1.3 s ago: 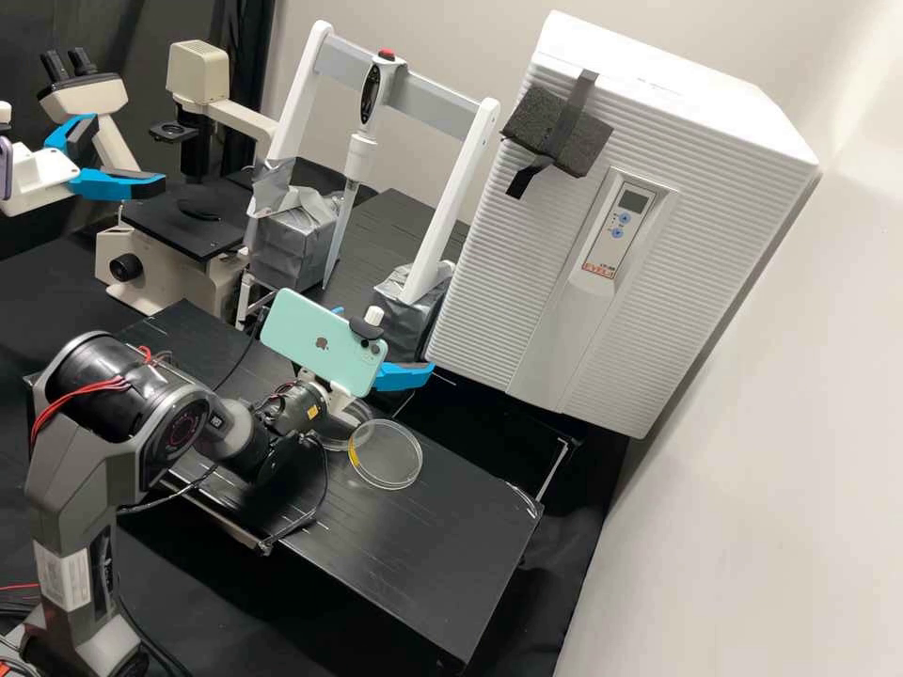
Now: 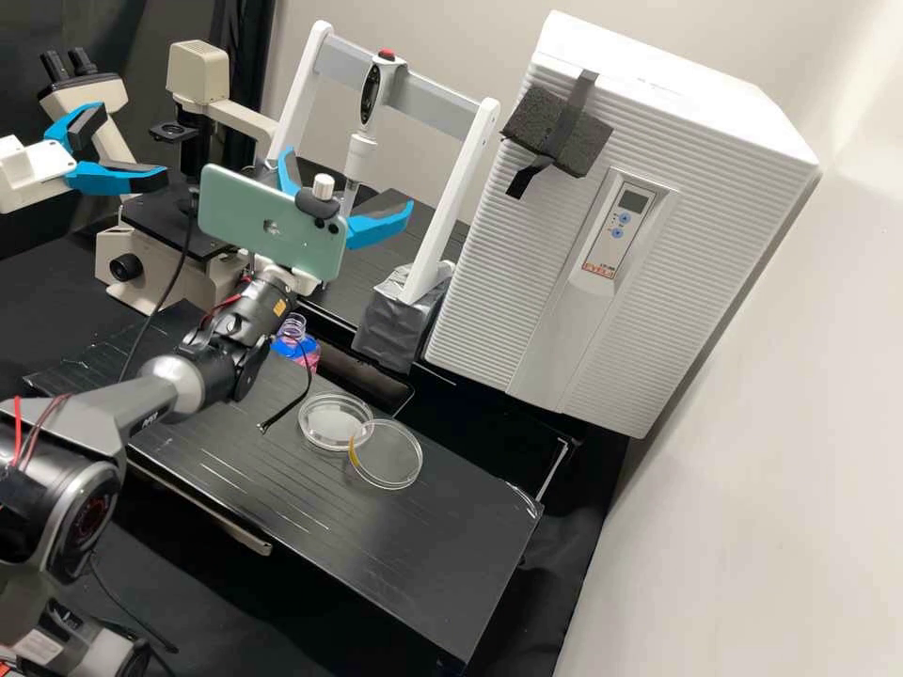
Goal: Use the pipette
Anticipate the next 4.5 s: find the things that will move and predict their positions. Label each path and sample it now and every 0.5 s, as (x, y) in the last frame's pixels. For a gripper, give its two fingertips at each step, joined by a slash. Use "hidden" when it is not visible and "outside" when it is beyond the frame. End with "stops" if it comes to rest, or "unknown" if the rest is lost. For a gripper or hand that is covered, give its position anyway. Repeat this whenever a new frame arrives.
white electronic pipette: (360, 155) (360, 155) (360, 155) (360, 155) (360, 155) (360, 155) (360, 155) (358, 154) (356, 146) (358, 133)
robot's right gripper: (407, 208)/(290, 153) (408, 159)/(295, 111) (385, 149)/(354, 136) (390, 148)/(358, 134) (390, 147)/(358, 134) (388, 146)/(356, 134) (384, 146)/(352, 133) (381, 145)/(349, 132) (377, 140)/(345, 126) (390, 120)/(358, 101)

